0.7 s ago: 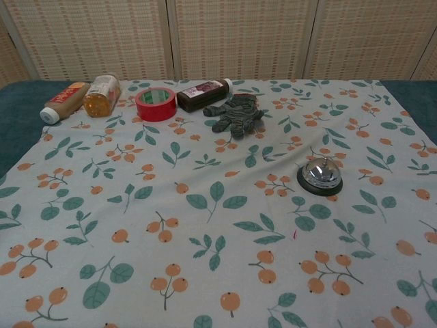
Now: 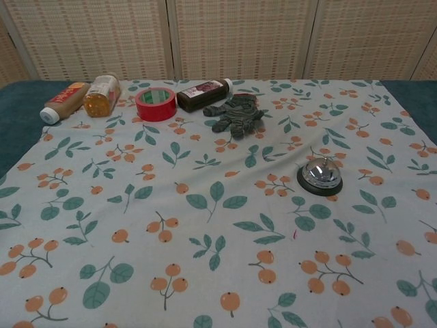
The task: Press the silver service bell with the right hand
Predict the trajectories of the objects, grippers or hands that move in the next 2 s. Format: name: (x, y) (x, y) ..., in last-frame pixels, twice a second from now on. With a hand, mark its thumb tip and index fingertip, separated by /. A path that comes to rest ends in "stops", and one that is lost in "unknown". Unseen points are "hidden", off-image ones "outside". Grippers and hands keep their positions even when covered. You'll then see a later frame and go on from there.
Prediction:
right robot hand: outside (410, 156)/(358, 133) (368, 174)/(325, 155) (356, 172)/(314, 153) (331, 174)/(295, 155)

